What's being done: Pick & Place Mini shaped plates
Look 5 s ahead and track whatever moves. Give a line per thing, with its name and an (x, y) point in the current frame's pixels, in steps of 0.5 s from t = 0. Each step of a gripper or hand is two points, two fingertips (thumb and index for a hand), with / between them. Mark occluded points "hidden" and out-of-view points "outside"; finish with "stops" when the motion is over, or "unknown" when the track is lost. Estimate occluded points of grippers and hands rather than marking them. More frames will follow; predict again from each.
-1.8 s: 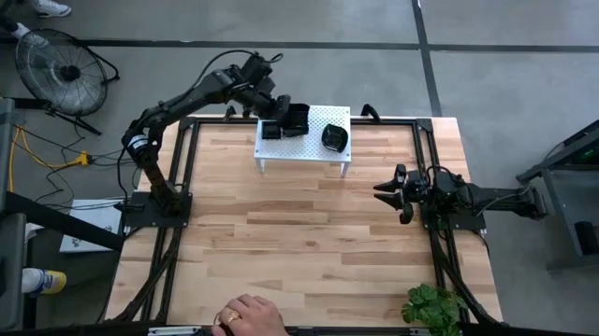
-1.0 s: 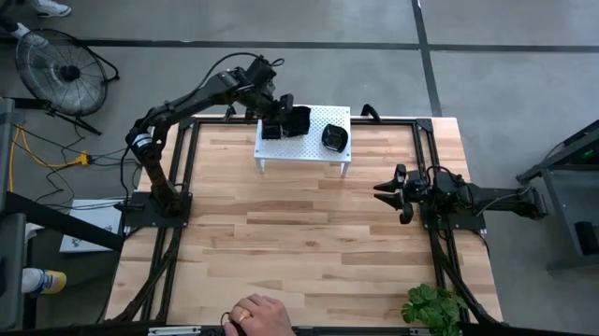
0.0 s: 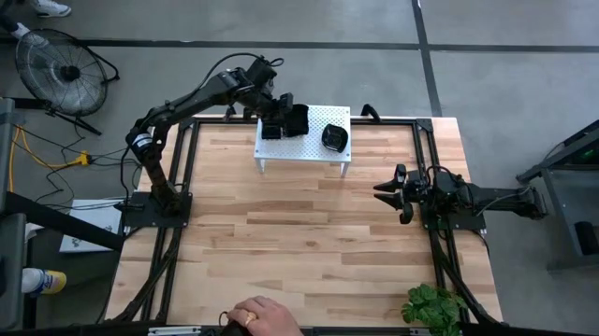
human hand: (231, 329)/(227, 315) (231, 329)/(227, 315) (231, 331)/(227, 317) (231, 331)/(227, 317) (284, 333)/(298, 330) (291, 334)/(306, 332) (286, 334)/(301, 329) (284, 332)/(299, 327) (288, 334)/(304, 331) outside outside

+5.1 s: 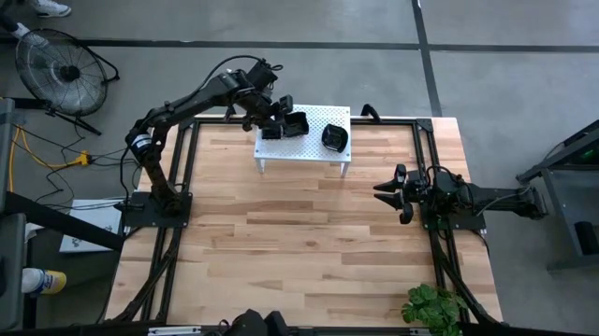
robot's left gripper: (281, 125)/(286, 123) (277, 120)/(282, 121) (269, 110)/(272, 115) (258, 99)/(262, 105) (254, 102)/(258, 109) (259, 119)/(263, 127) (265, 110)/(270, 118) (249, 125)/(253, 134) (224, 145)/(228, 153) (219, 152)/(223, 159) (225, 166)/(228, 173)

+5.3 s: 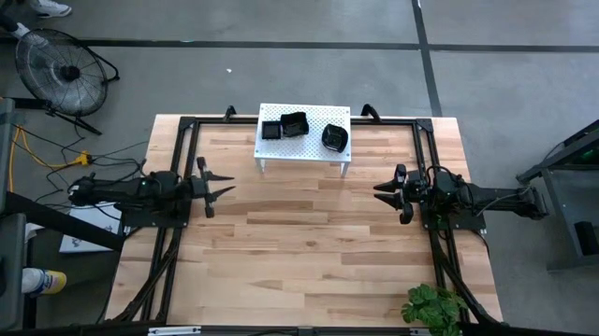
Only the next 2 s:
robot's left gripper: (233, 177)/(235, 184) (237, 188)/(237, 195) (236, 201)/(235, 209) stops

